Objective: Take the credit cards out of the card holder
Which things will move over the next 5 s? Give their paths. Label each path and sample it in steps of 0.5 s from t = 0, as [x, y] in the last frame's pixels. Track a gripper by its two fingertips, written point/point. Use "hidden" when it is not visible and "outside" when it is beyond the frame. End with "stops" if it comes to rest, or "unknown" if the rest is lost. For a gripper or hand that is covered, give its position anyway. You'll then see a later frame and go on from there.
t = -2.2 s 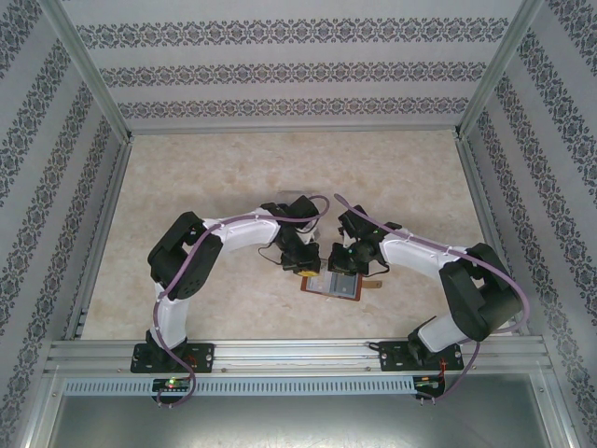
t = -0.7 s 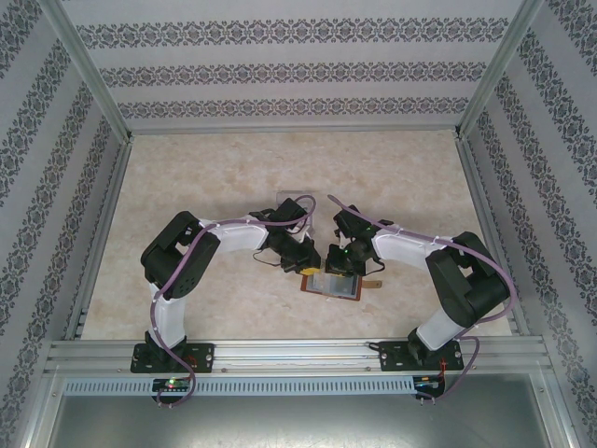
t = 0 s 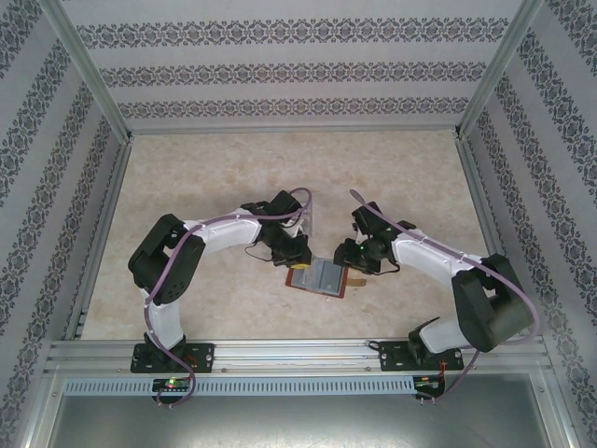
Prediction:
white patterned credit card: [310, 272] [308, 273] [308, 273] [310, 272] [312, 269] [315, 263] [316, 262] [315, 259] [314, 257] [321, 229] [327, 220]
robot's left gripper: [310, 267]/[311, 267] [306, 269]/[310, 268] [307, 270]/[309, 269] [309, 266]/[310, 266] [311, 267]/[311, 267] [315, 262]/[315, 262] [316, 261]/[317, 258] [315, 263]/[317, 259] [303, 249]/[307, 244] [308, 232]/[312, 227] [318, 215]/[318, 211]
robot's right gripper: [337, 263]/[351, 267] [337, 269]/[352, 275] [338, 270]/[351, 275] [325, 263]/[338, 267] [317, 264]/[326, 268] [317, 264]/[324, 270] [318, 261]/[322, 266] [320, 259]/[321, 261] [321, 256]/[321, 257] [330, 228]/[330, 229] [334, 222]/[334, 223]

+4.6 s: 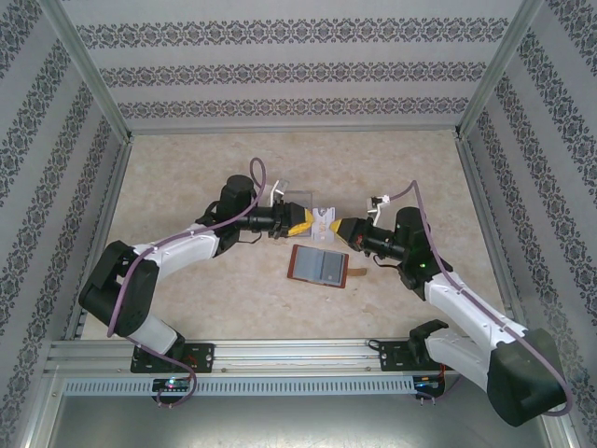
white patterned credit card: [323, 224] [328, 219] [327, 217] [325, 218] [316, 216] [306, 213] [296, 210] [294, 209] [294, 209] [294, 209] hidden
robot's left gripper: [312, 225]/[314, 221] [317, 216]/[318, 212] [319, 219]/[320, 215] [322, 215]/[322, 215] [312, 198]/[312, 198] [298, 203]/[298, 203] [295, 204]/[295, 204] [298, 208]/[298, 208] [297, 196]/[297, 206] [299, 184]/[302, 193] [295, 199]/[300, 203]
robot's right gripper: [331, 226]/[331, 227] [336, 222]/[336, 222] [336, 219]/[336, 219] [333, 218]/[335, 222] [353, 218]/[359, 226] [356, 219]/[363, 227] [357, 215]/[365, 223] [358, 215]/[366, 224] [358, 215]/[366, 224] [351, 229]/[360, 238] [334, 250]/[343, 257]

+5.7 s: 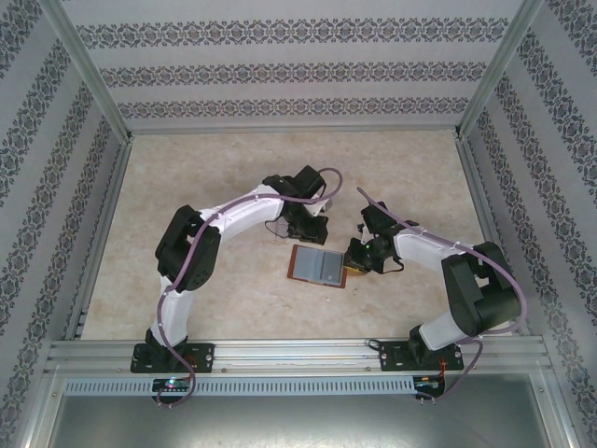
robot's left gripper: [323, 244]/[324, 244] [329, 256]/[330, 256] [320, 265]/[320, 265] [319, 266]/[319, 266] [325, 266]/[325, 266] [322, 269]/[322, 269] [321, 269]/[321, 269] [321, 268]/[321, 268] [316, 242]/[316, 242] [307, 236]/[308, 235] [308, 234]/[310, 234]
robot's right gripper: [344, 265]/[347, 266] [343, 262]/[346, 264] [337, 258]/[344, 261] [336, 257]/[343, 260] [336, 256]/[343, 260] [333, 256]/[341, 261] [328, 260]/[336, 264] [324, 258]/[329, 261] [317, 256]/[324, 260] [295, 258]/[305, 262] [291, 257]/[301, 262]

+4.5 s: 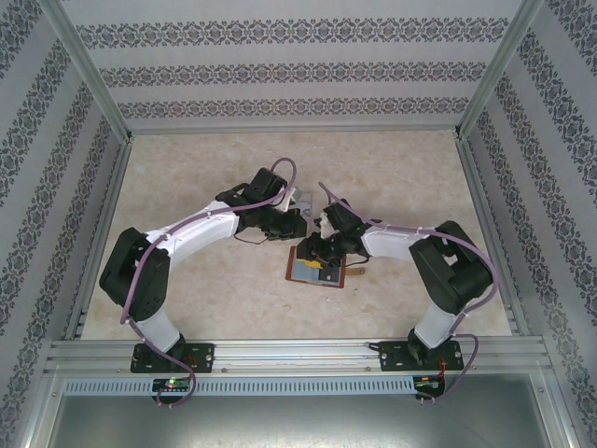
robot's left gripper: [307, 236]/[309, 235] [308, 234]/[310, 234] [314, 243]/[316, 242] [322, 258]/[322, 258] [319, 264]/[320, 264] [319, 265]/[319, 265] [317, 265]/[317, 265] [316, 264]/[316, 264] [314, 260]/[317, 260] stops
robot's right gripper: [295, 258]/[304, 263] [292, 257]/[301, 262] [321, 246]/[330, 252] [328, 259]/[336, 263] [327, 258]/[336, 263] [326, 257]/[335, 262] [327, 258]/[337, 263] [330, 259]/[341, 264] [322, 258]/[332, 262] stops

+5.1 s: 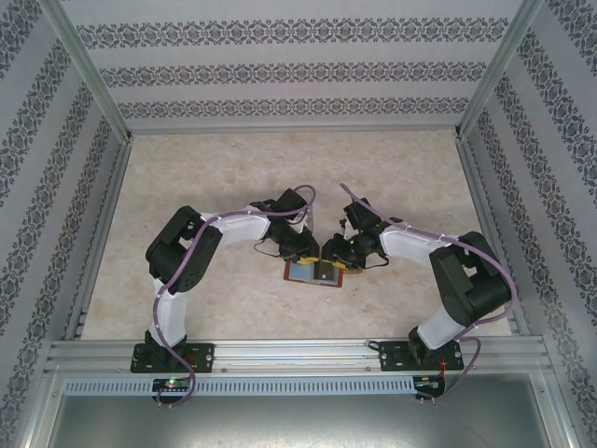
black credit card: [324, 265] [324, 265] [322, 265] [309, 264] [301, 245] [296, 220] [294, 192] [291, 190] [290, 194] stops
robot's left gripper: [315, 262]/[320, 260] [318, 261]/[321, 259] [317, 261]/[319, 260] [304, 257]/[304, 257] [297, 246]/[297, 246] [297, 218]/[297, 218] [299, 189]/[299, 189] [296, 187]/[296, 187] [297, 197]/[297, 197] [296, 199]/[296, 202] [296, 186]/[296, 193]
robot's right gripper: [322, 259]/[332, 263] [322, 259]/[332, 263] [323, 259]/[333, 263] [324, 260]/[334, 264] [325, 261]/[335, 264] [329, 256]/[340, 260] [333, 253]/[343, 257] stops

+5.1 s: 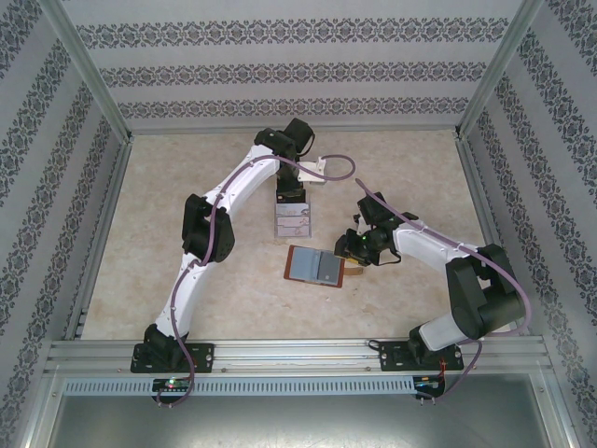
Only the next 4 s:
robot's left gripper: [296, 184]/[296, 192] [295, 175]/[296, 183] [294, 183]/[296, 191] [297, 177]/[300, 184] [311, 178]/[315, 183] [314, 206]/[316, 206] [312, 240]/[314, 240] [314, 255]/[316, 255] [310, 264]/[313, 264]
robot's right gripper: [336, 254]/[346, 259] [336, 254]/[346, 259] [337, 256]/[346, 260] [337, 256]/[346, 260] [336, 254]/[345, 258] [326, 257]/[335, 261] [326, 263]/[336, 267] [322, 264]/[332, 268] [318, 263]/[327, 266]

